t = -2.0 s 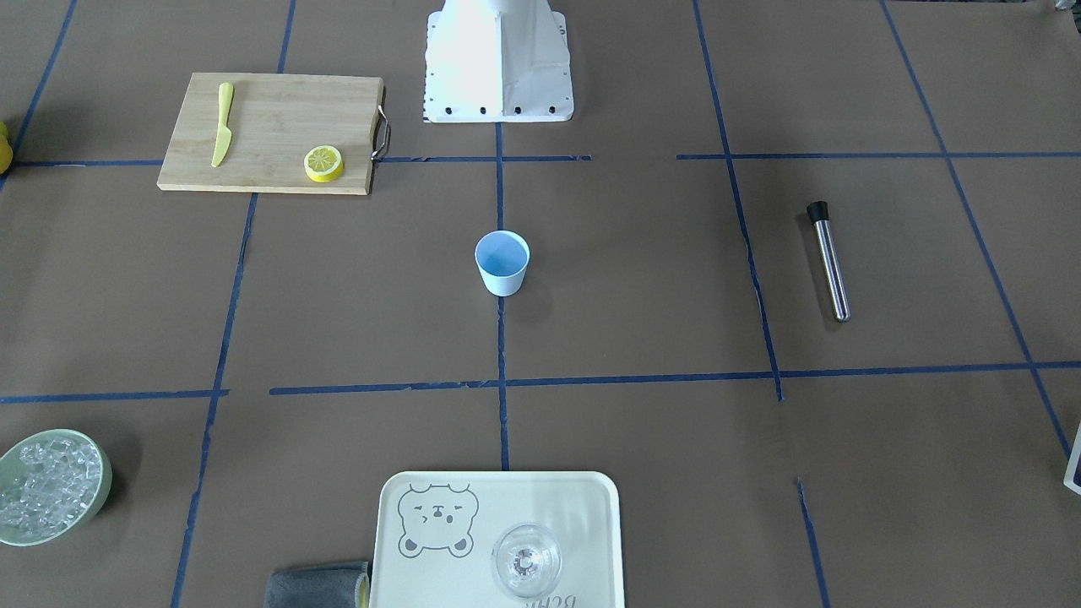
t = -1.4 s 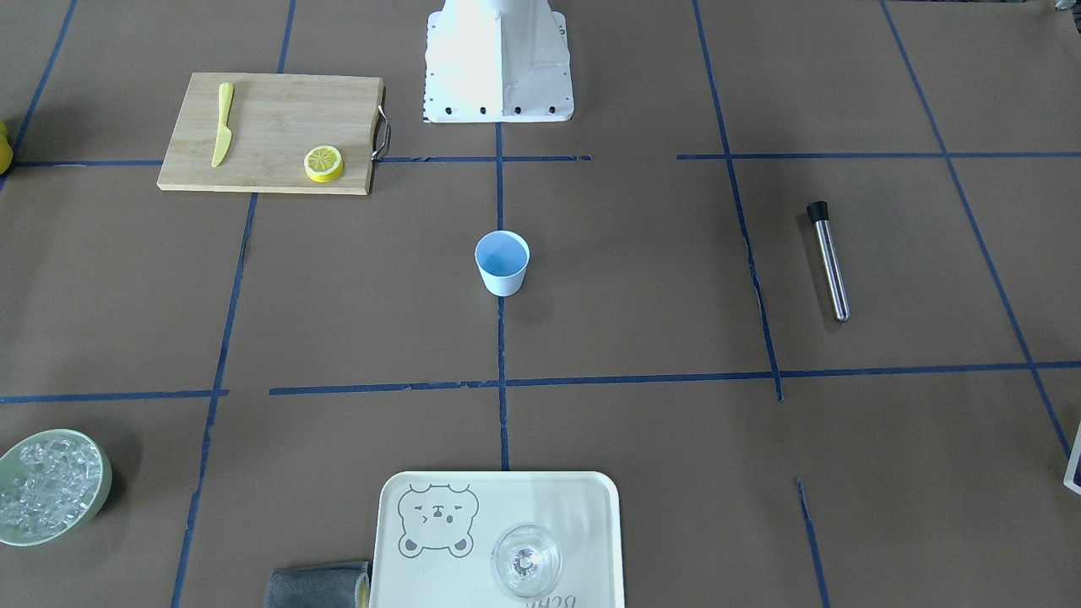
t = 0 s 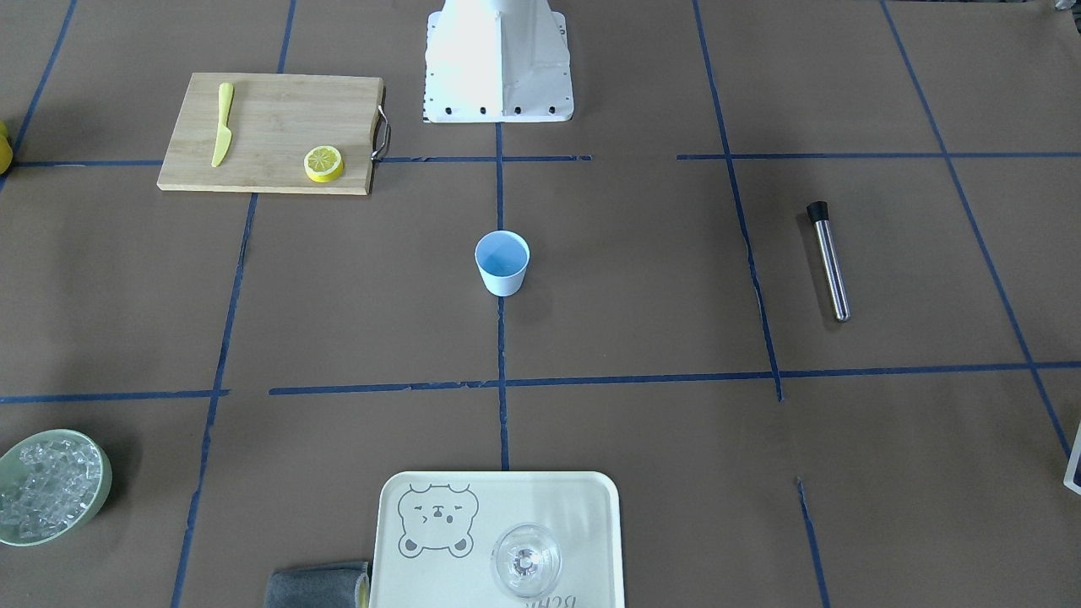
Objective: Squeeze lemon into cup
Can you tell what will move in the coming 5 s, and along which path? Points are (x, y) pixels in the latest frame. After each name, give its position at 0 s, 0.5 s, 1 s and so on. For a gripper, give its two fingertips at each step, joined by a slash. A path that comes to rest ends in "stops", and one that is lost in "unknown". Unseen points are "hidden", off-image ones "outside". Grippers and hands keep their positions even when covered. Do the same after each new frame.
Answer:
robot's right gripper: (9, 302)/outside (100, 239)/(31, 245) (189, 202)/(124, 205) (232, 184)/(170, 188) (301, 171)/(243, 174) (332, 159)/(276, 163) (354, 162)/(299, 164) (343, 166)/(287, 169) (335, 161)/(282, 165) (344, 158)/(291, 163) (350, 162)/(297, 167)

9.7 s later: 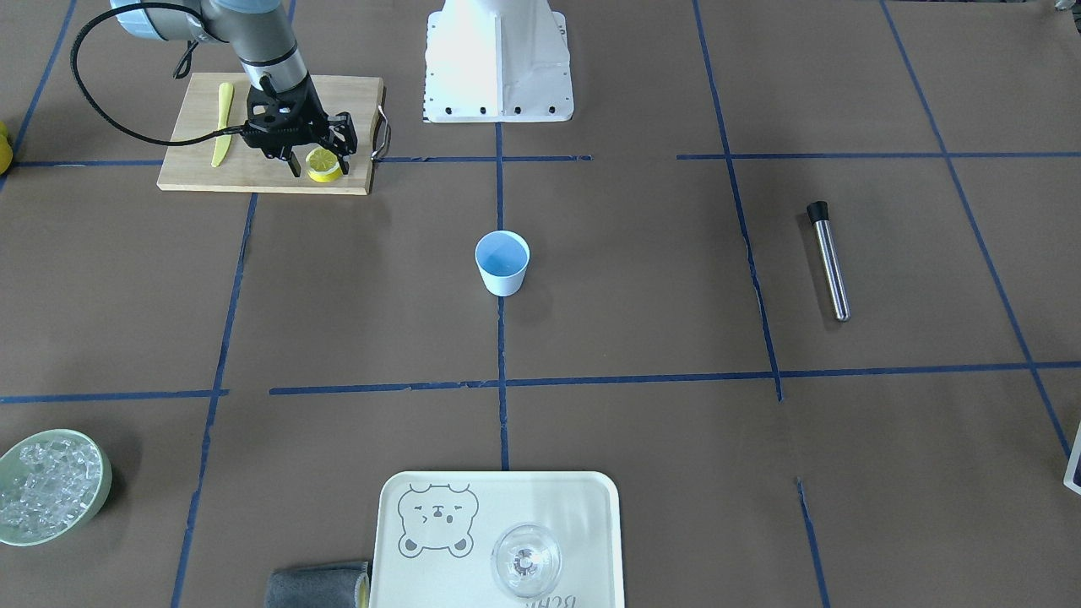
yellow lemon half: (324, 164) (324, 163) (324, 163) (324, 160) (325, 153) (326, 141) (328, 128) (369, 131) (418, 146) (487, 191) (508, 218)
robot's right gripper: (343, 172)/(299, 175) (346, 169)/(302, 172) (345, 169)/(305, 172) (342, 170)/(309, 172) (340, 168)/(312, 171) (338, 163)/(313, 165) (348, 144)/(320, 145) (387, 138)/(357, 138) (442, 163)/(411, 162) (506, 207)/(476, 206) (527, 230)/(496, 229)

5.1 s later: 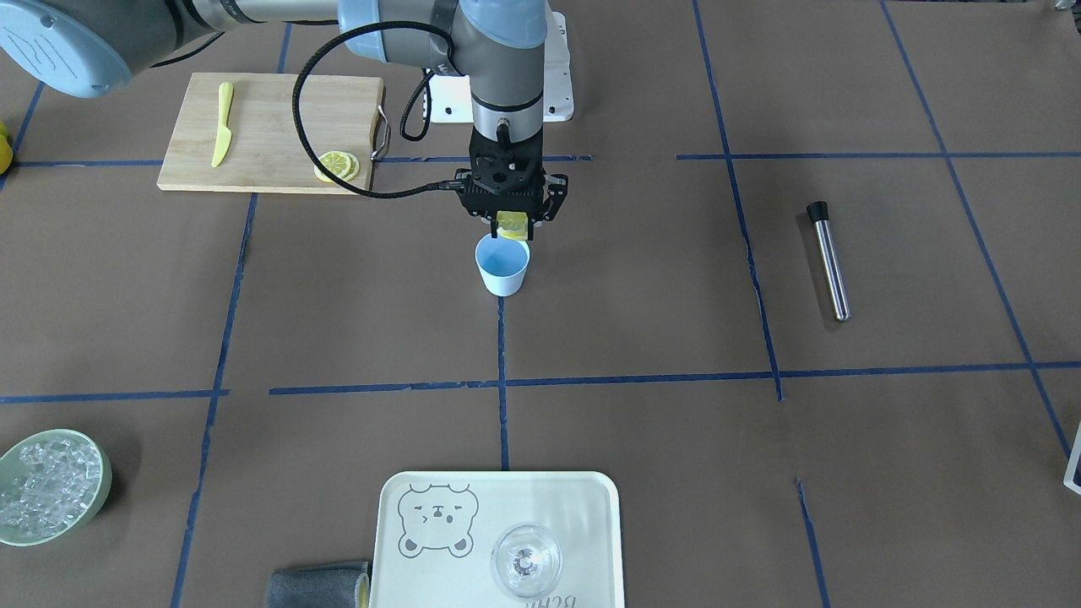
yellow lemon half: (512, 225) (508, 234) (503, 243) (503, 254) (502, 264) stops
robot's left gripper: outside outside outside outside outside outside/(1070, 221) (1077, 236)/(1003, 229) (986, 245)/(921, 235) (905, 250)/(849, 239) (872, 261)/(818, 253) (868, 263)/(814, 258)
robot's right gripper: (527, 236)/(495, 234) (521, 247)/(491, 245) (518, 252)/(486, 249) (532, 249)/(473, 244) (529, 250)/(466, 245) (448, 256)/(376, 254) (301, 260)/(220, 265) (128, 261)/(40, 276) (10, 256)/outside outside outside

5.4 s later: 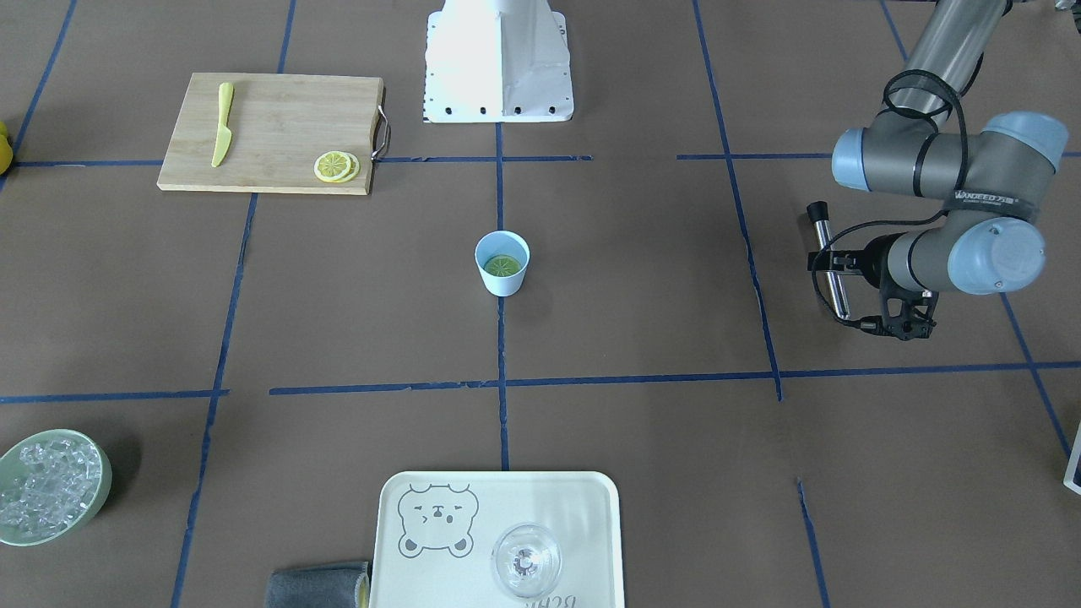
steel muddler with black tip: (829, 260) (829, 260) (829, 260) (829, 260) (829, 260) (828, 260) (814, 268) (799, 278) (784, 287) (694, 251) (605, 215)
robot's left gripper: (865, 267)/(812, 264) (866, 271)/(813, 267) (865, 272)/(812, 268) (858, 270)/(805, 266) (853, 268)/(808, 266) (835, 267)/(818, 267) (840, 272)/(822, 272) (829, 297)/(808, 297) (793, 293)/(769, 291) (681, 243)/(657, 240) (598, 197)/(573, 191)

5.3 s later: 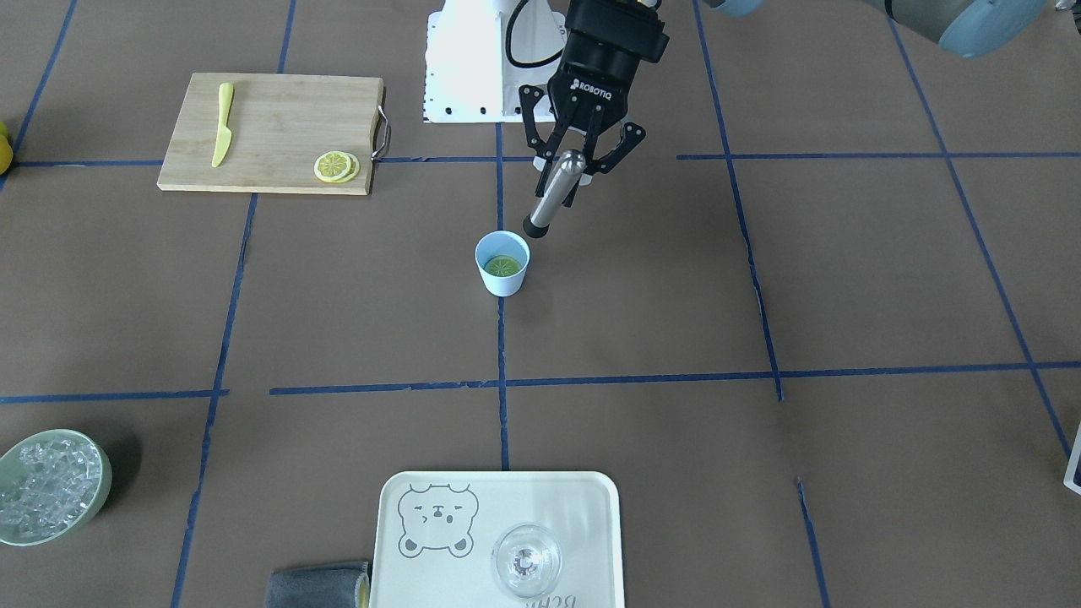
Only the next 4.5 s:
steel muddler with black tip: (554, 194) (533, 208) (511, 222) (504, 228) (504, 231) (503, 236) (503, 243) (502, 227) (515, 208) (529, 199)
robot's left gripper: (562, 210)/(538, 202) (527, 251)/(504, 243) (515, 244)/(493, 236) (509, 237)/(489, 230) (511, 241)/(490, 234) (508, 252)/(489, 245) (509, 257)/(489, 251) (506, 242)/(486, 234) (516, 218)/(494, 209) (576, 228)/(553, 219)

